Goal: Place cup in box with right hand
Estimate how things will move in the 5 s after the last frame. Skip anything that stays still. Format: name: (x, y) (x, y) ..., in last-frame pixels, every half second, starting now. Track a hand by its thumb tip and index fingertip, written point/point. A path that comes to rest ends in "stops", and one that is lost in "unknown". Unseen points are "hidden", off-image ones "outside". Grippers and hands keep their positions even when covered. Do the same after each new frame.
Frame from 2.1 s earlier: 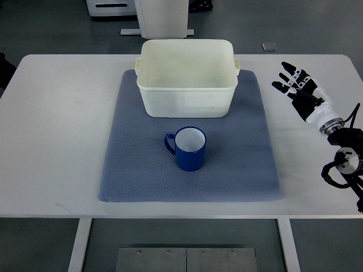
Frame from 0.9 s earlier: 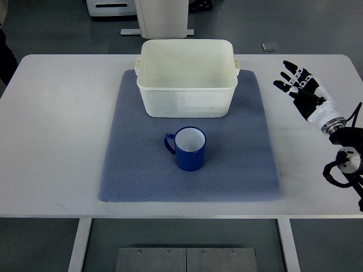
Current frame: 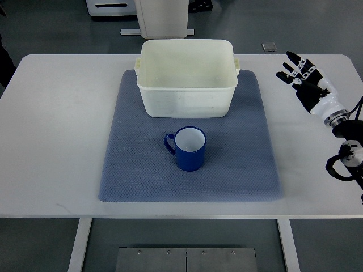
black and white robot hand: (293, 86)/(287, 53) (273, 98)/(266, 60) (253, 110)/(245, 68) (234, 122)/(223, 76) (225, 136)/(216, 91) (214, 146)/(208, 103) (202, 146)/(201, 106) (194, 149)/(194, 110) (191, 154)/(190, 115) (188, 157)/(187, 117) (185, 158)/(184, 119)

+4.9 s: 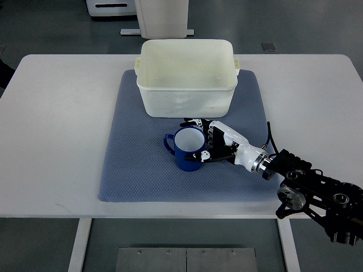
blue mug: (188, 148) (188, 148) (192, 143) (209, 112) (226, 81) (215, 65) (198, 53) (186, 56) (186, 61) (172, 85) hidden
black and white robot hand: (185, 158)/(184, 119) (185, 159)/(184, 121) (187, 148)/(186, 118) (205, 118)/(202, 85) (223, 87)/(218, 52) (210, 70)/(208, 37) (189, 55)/(191, 25) (175, 57)/(180, 30) (175, 60)/(181, 34) (176, 68)/(182, 35) (198, 49)/(206, 16)

